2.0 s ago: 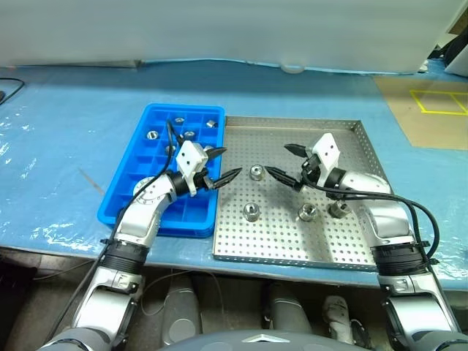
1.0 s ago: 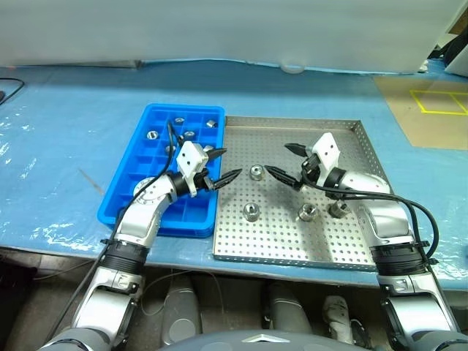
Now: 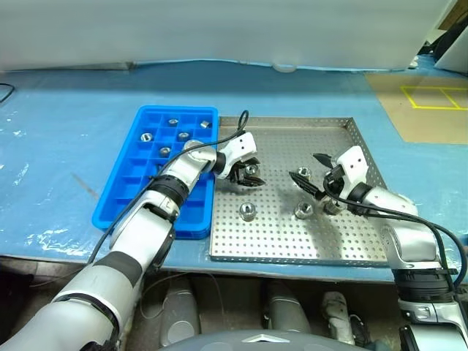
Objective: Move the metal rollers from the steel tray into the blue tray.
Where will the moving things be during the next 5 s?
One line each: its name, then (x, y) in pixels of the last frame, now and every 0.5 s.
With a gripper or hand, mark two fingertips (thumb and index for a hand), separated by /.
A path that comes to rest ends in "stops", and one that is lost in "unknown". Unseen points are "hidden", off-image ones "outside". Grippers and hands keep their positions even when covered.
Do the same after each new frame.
metal roller: (251, 171) (235, 132) (198, 102) hidden hidden hidden hidden (136, 167) stops
metal roller: (248, 211) (247, 212) (249, 212) (254, 213) (253, 212) (251, 212) (250, 209) (249, 207) (257, 169) (259, 161) (258, 161)
left gripper: (260, 162)/(265, 183) (238, 126)/(247, 138) (189, 104)/(200, 109) (144, 137)/(157, 138) (161, 151)/(183, 157) (250, 150)/(260, 174) (255, 171)/(258, 197) (261, 192)/(257, 219) (267, 175)/(268, 204) (248, 149)/(263, 165) (251, 148)/(267, 161)
right gripper: (313, 154)/(289, 172) (298, 147)/(275, 165) (280, 142)/(260, 160) (266, 145)/(248, 165) (274, 150)/(257, 170) (298, 156)/(281, 177) (302, 159)/(284, 179) (306, 162)/(287, 181) (305, 163)/(286, 183) (302, 166)/(284, 186) (302, 169)/(284, 188)
human hand: outside outside outside outside outside outside outside (253, 222)/(245, 199) (285, 239)/(280, 224) outside outside

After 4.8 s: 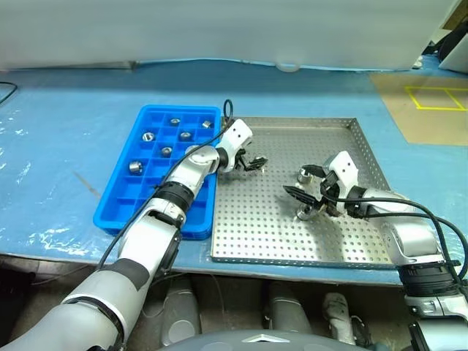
metal roller: (135, 167) (137, 167) (136, 167) hidden (153, 159) (159, 156) (140, 163) (123, 172) (109, 180) (101, 185) hidden
metal roller: (259, 162) (257, 160) (221, 135) (173, 123) (138, 178) hidden (126, 206) (116, 214) (104, 224) (96, 231) hidden
metal roller: (305, 175) (305, 175) hidden (311, 180) hidden hidden (307, 177) (296, 174) (283, 170) (258, 156) (217, 128)
metal roller: (305, 212) (306, 212) (306, 212) (309, 214) (316, 218) (320, 220) (308, 213) (297, 208) (287, 204) (286, 204) (301, 210)
metal roller: (335, 208) (335, 208) (336, 208) hidden hidden hidden (336, 208) (327, 202) (316, 196) (309, 192) hidden
metal roller: hidden hidden hidden hidden (357, 186) (362, 187) hidden hidden (309, 163) (306, 162) hidden
left gripper: (249, 146)/(268, 159) (254, 152)/(265, 164) (216, 130)/(228, 137) (167, 120)/(181, 123) (131, 175)/(147, 178) (147, 159)/(177, 164) (237, 144)/(258, 160) (266, 149)/(283, 166) (274, 157)/(290, 172) (256, 150)/(270, 161) (212, 124)/(228, 130)
right gripper: (301, 167)/(283, 186) (304, 172)/(285, 191) (281, 156)/(264, 176) (255, 142)/(240, 163) (238, 141)/(226, 165) (242, 142)/(230, 164) (294, 147)/(274, 164) (328, 157)/(301, 171) (354, 169)/(322, 181) (346, 165)/(314, 177) (289, 146)/(266, 163)

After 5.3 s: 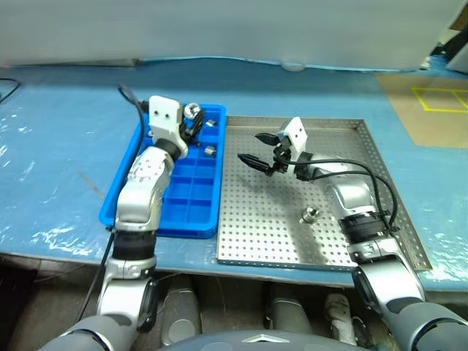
metal roller: hidden hidden hidden (146, 161) (138, 165) (128, 170) (138, 164) (163, 154) (161, 154) (139, 163) (125, 170)
metal roller: (192, 111) (179, 142) (171, 172) hidden hidden (143, 190) hidden hidden (184, 173) hidden (142, 190)
metal roller: (310, 214) (316, 218) (317, 219) (316, 217) (307, 210) (288, 191) (242, 143) (209, 150) (210, 162) hidden (169, 167)
metal roller: hidden hidden hidden (347, 212) hidden hidden (339, 209) (364, 221) (361, 221) (339, 208) (329, 199)
metal roller: hidden hidden (357, 186) hidden hidden (330, 172) hidden (367, 190) (376, 196) hidden (326, 171)
left gripper: (185, 108)/(202, 111) (169, 137)/(191, 139) (159, 162)/(185, 165) (202, 147)/(226, 160) (242, 149)/(258, 170) (243, 153)/(256, 174) (193, 132)/(211, 147) (156, 148)/(183, 158) (183, 145)/(208, 158) (234, 145)/(253, 163) (250, 149)/(267, 169)
right gripper: (254, 135)/(238, 155) (247, 138)/(232, 157) (244, 141)/(229, 160) (266, 150)/(251, 170) (290, 172)/(276, 189) (293, 183)/(281, 195) (247, 137)/(234, 146) (211, 141)/(201, 153) (241, 146)/(226, 164) (302, 161)/(282, 175) (332, 183)/(310, 193)

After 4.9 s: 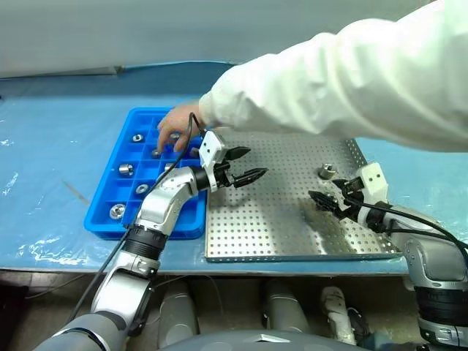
metal roller: (126, 170) (125, 170) (129, 168) (154, 157) (173, 150) hidden hidden hidden hidden (135, 165) (127, 170)
metal roller: (142, 189) (141, 190) hidden hidden (186, 172) hidden (161, 179) hidden hidden hidden (143, 189)
metal roller: (170, 168) (165, 165) hidden hidden (369, 240) hidden hidden hidden hidden (336, 216) (330, 208)
metal roller: (328, 200) (317, 190) (253, 154) (206, 148) (204, 158) (192, 161) (179, 163) (184, 164) (192, 166) hidden hidden
metal roller: (327, 171) (325, 171) hidden (357, 186) (378, 198) (367, 191) (354, 183) (353, 182) hidden hidden (328, 172)
left gripper: (251, 149)/(268, 169) (244, 148)/(260, 168) (219, 140)/(238, 156) (161, 147)/(188, 156) (161, 154)/(189, 165) (179, 137)/(200, 147) (157, 133)/(169, 136) (162, 144)/(173, 146) (193, 136)/(206, 144) (233, 138)/(248, 152) (248, 145)/(260, 159)
right gripper: (332, 181)/(308, 192) (319, 183)/(303, 190) (255, 147)/(241, 157) (205, 142)/(195, 154) (198, 140)/(188, 159) (245, 135)/(229, 151) (244, 142)/(229, 158) (245, 144)/(231, 160) (269, 151)/(253, 166) (309, 171)/(289, 185) (323, 192)/(305, 202)
human hand: (176, 151)/(159, 151) (192, 162)/(181, 155) (305, 152)/(298, 136) (358, 227)/(341, 208) outside outside outside outside outside outside outside

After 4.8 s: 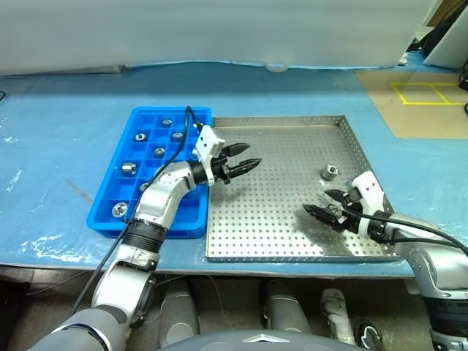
metal roller: (129, 169) (124, 171) (144, 162) (159, 155) (166, 153) (161, 154) (141, 162) (135, 165) (142, 163) (157, 157) (172, 151)
metal roller: (120, 210) (116, 213) (133, 201) (146, 193) (152, 190) (156, 189) (123, 207) (125, 206) (131, 202) (145, 195) (158, 188)
metal roller: (145, 188) (140, 190) (159, 182) (172, 176) (178, 173) (181, 173) hidden hidden hidden hidden (184, 172)
metal roller: (332, 212) (327, 201) (251, 185) (197, 182) (189, 197) (188, 203) (173, 209) (169, 212) (173, 209) (185, 204) (196, 200)
metal roller: hidden hidden hidden (199, 162) hidden (211, 160) hidden hidden hidden hidden (213, 160)
metal roller: (330, 173) (325, 170) (346, 181) (362, 189) (369, 193) (372, 195) (333, 175) (335, 175) (316, 176) (262, 180) (220, 186)
left gripper: (250, 146)/(262, 159) (246, 143)/(257, 158) (184, 132)/(201, 142) (141, 129)/(163, 136) (141, 133)/(163, 139) (181, 128)/(199, 137) (221, 133)/(235, 144) (226, 142)/(241, 153) (209, 145)/(225, 155) (171, 144)/(190, 152) (140, 144)/(162, 151)
right gripper: (324, 192)/(303, 205) (322, 192)/(309, 199) (242, 176)/(235, 189) (186, 175)/(183, 191) (180, 180)/(177, 201) (230, 157)/(220, 178) (306, 149)/(284, 157) (335, 162)/(315, 165) (315, 170)/(303, 176) (261, 173)/(254, 185) (218, 178)/(216, 196)

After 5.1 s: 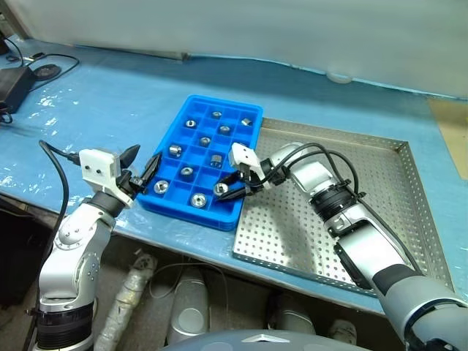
metal roller: (175, 151) (177, 150) (170, 152) (154, 156) (148, 158) (148, 159) (148, 159) (148, 159) hidden hidden hidden
metal roller: (186, 172) (190, 171) hidden hidden hidden hidden hidden hidden hidden (162, 180) (162, 180)
metal roller: (198, 200) (200, 199) (194, 200) (181, 204) (177, 206) stops
metal roller: (216, 160) (218, 160) (211, 161) hidden hidden hidden hidden (190, 165) stops
metal roller: (221, 189) (222, 204) (216, 205) (203, 208) (199, 209) (198, 209) (198, 209) (198, 209) (198, 209) (198, 209) hidden
left gripper: (140, 145)/(161, 152) (155, 141)/(176, 149) (176, 142)/(194, 152) (202, 135)/(217, 147) (206, 135)/(227, 151) (205, 136)/(227, 154) (205, 137)/(227, 155) (192, 132)/(214, 147) (177, 132)/(202, 146) (168, 132)/(195, 145) (169, 132)/(196, 145)
right gripper: (218, 181)/(217, 199) (220, 177)/(221, 201) (229, 149)/(223, 172) (257, 142)/(242, 159) (272, 141)/(253, 155) (272, 140)/(252, 155) (268, 140)/(249, 155) (267, 140)/(248, 155) (279, 140)/(258, 153) (285, 141)/(264, 152) (284, 141)/(264, 153)
human hand: outside outside outside outside outside outside outside outside outside (204, 211)/(199, 199) (330, 177)/(324, 166)

